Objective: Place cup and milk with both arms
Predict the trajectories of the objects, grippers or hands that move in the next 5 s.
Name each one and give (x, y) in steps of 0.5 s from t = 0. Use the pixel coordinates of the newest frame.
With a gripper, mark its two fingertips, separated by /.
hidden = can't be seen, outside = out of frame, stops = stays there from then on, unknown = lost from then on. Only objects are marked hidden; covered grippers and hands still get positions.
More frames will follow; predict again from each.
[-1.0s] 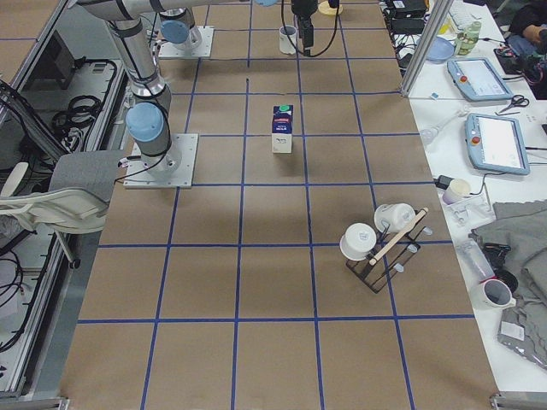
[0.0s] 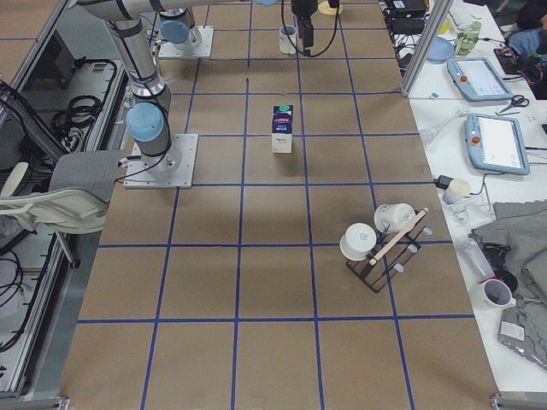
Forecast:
robot's left gripper: outside outside outside outside outside outside outside/(289, 2) (282, 10)/(285, 18) (283, 19)/(286, 26) (285, 27)/(287, 33) (286, 33)/(287, 34)
robot's right gripper: (303, 39)/(307, 55) (303, 39)/(307, 55) (304, 39)/(308, 55) (305, 42)/(309, 58) (306, 43)/(310, 59) (306, 44)/(310, 60) (308, 45)/(311, 61) (306, 64)/(308, 81) (293, 84)/(295, 102) (289, 99)/(291, 116) (283, 105)/(285, 122)

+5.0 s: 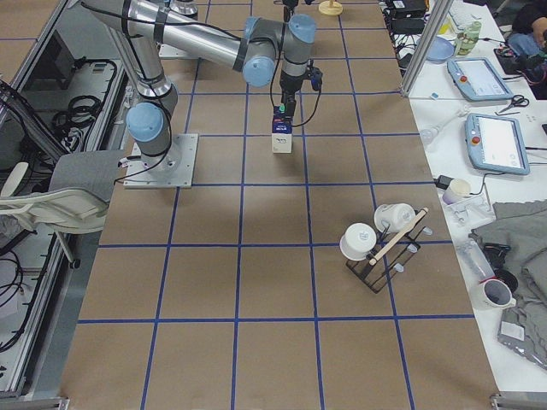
blue and white milk carton: (282, 129) (282, 129) (283, 130) (287, 128) (291, 122) (295, 108) (300, 94) stops
white cup: hidden hidden (303, 59) (303, 73) (303, 80) (301, 81) (300, 79) hidden hidden hidden hidden
robot's left gripper: (286, 33)/(287, 34) (291, 37)/(291, 37) (298, 47)/(298, 48) (298, 63)/(298, 64) (296, 70)/(296, 70) (301, 57)/(305, 64) (310, 22)/(313, 31) outside/(305, 0) outside stops
robot's right gripper: (284, 104)/(286, 121) (282, 109)/(284, 125) (285, 113)/(286, 124) (288, 112)/(289, 121) (293, 107)/(294, 115) (294, 97)/(294, 105) (303, 76)/(302, 83) (304, 71)/(303, 78) (303, 74)/(302, 82) (305, 66)/(304, 80) (306, 48)/(307, 64)

